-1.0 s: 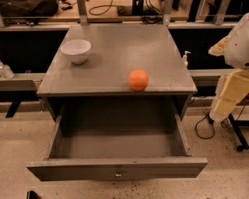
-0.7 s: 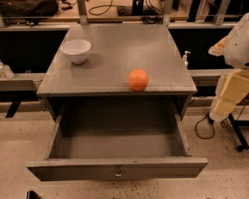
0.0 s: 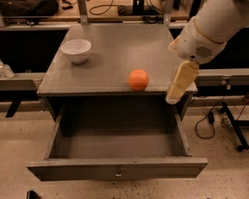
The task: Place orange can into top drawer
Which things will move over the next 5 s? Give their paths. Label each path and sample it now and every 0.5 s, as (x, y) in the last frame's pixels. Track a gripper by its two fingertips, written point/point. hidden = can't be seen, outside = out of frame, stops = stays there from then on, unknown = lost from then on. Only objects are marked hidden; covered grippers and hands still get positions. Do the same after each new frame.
orange fruit: (138, 80) (138, 80) (138, 80) (138, 80) (139, 81) (142, 85) (145, 92) (139, 95) (137, 96) (135, 116) (135, 133)
robot gripper with yellow fingers: (170, 102)/(169, 47) (150, 99)/(153, 50) (130, 96)/(136, 53) (131, 95)/(136, 59) (132, 91)/(135, 70) (135, 95)/(138, 74) (138, 101)/(139, 79) (132, 106)/(131, 82) (130, 108)/(128, 84) (130, 127)/(129, 105) (131, 142)/(131, 122)

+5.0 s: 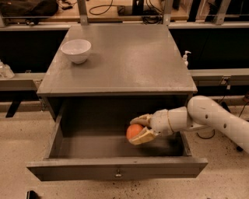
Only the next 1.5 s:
orange fruit: (135, 133) (134, 134) (133, 133) (131, 138)
robot gripper with yellow fingers: (131, 142)/(131, 122) (130, 143)/(130, 124) (130, 142)/(129, 123) (130, 147)/(132, 116)

